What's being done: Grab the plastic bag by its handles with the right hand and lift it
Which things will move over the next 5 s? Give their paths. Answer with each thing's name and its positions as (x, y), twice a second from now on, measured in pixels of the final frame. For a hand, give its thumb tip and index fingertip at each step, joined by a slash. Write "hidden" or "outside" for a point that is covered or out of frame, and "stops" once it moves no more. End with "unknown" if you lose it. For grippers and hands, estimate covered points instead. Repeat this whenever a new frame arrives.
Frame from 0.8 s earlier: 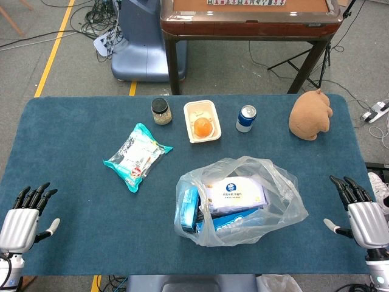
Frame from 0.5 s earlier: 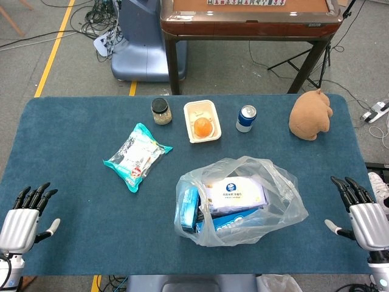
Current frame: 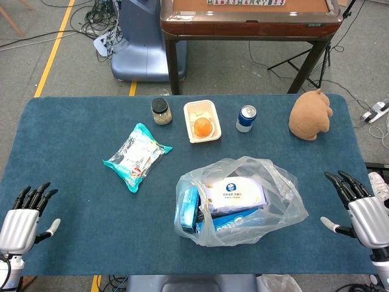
clear plastic bag of groceries: (236, 203) (236, 203) (235, 203) (234, 202) (233, 202) (232, 202) (231, 202) (229, 203) (227, 202) (224, 200) (224, 201)
left robot hand: (58, 220)/(57, 190) (56, 221)/(53, 191) (55, 221)/(53, 191) (55, 222)/(52, 192) (54, 222)/(52, 192) (52, 222)/(49, 192) (51, 221)/(48, 191) (51, 220)/(48, 190) (50, 219)/(47, 189) (49, 219)/(46, 189) (47, 219)/(44, 190)
right robot hand: (322, 218)/(325, 173) (301, 224)/(294, 175) (294, 228)/(284, 181) (285, 231)/(278, 185) (274, 236)/(262, 193) (271, 239)/(252, 202) (267, 240)/(244, 208) (252, 242)/(226, 211) (237, 239)/(210, 211) (228, 230)/(198, 206) (225, 230)/(193, 209)

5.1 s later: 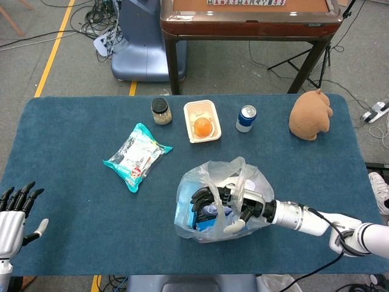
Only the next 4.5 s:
clear plastic bag of groceries: (224, 201) (222, 201) (224, 200) (226, 199) (227, 197) (229, 193) (229, 189) (229, 189) (227, 187) (225, 185)
right robot hand: (224, 231)/(193, 210) (221, 232)/(187, 212) (229, 215)/(192, 197) (232, 205)/(195, 184) (231, 199)/(196, 177) (240, 173)/(201, 164) (237, 152)/(213, 163) (228, 150)/(214, 165) (216, 140)/(209, 158) (205, 127)/(201, 146)

